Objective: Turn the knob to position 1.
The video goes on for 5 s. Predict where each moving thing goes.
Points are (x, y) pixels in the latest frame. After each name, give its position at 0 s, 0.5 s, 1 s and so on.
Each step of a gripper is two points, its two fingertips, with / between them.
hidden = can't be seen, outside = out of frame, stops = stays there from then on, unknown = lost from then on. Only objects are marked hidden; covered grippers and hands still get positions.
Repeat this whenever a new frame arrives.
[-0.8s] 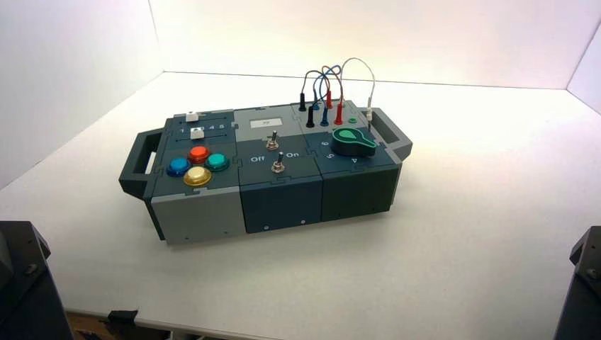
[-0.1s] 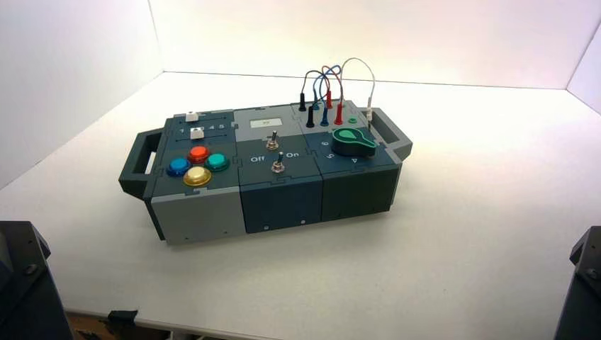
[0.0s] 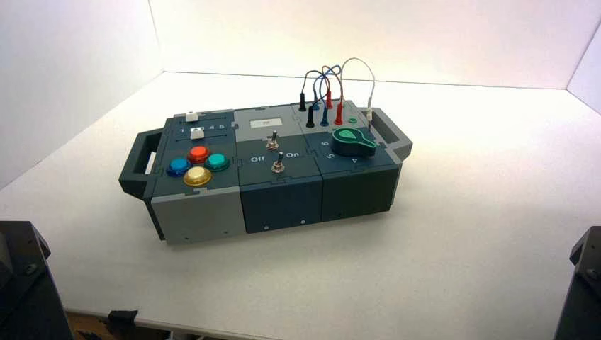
robot's right gripper: outside (447, 60)/(447, 60) (385, 117)/(385, 117) (371, 146)/(371, 146) (364, 155)/(365, 155) (364, 156)/(364, 156) (374, 149)/(375, 149) (366, 136)/(367, 136) (362, 134)/(362, 134) (356, 126)/(356, 126) (350, 121)/(350, 121)

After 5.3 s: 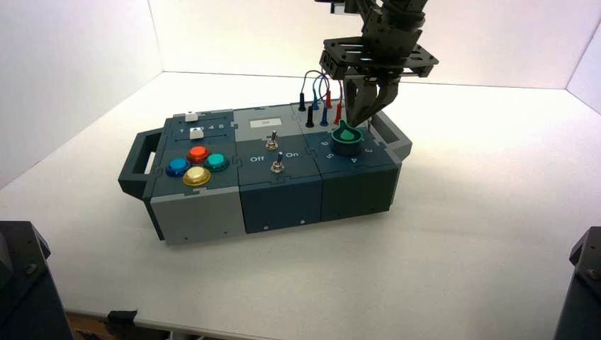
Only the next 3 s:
robot's right gripper: (349, 122)/(350, 122) (348, 120)/(349, 120) (347, 120)/(347, 120) (347, 119)/(347, 119) (353, 88)/(354, 88) outside outside

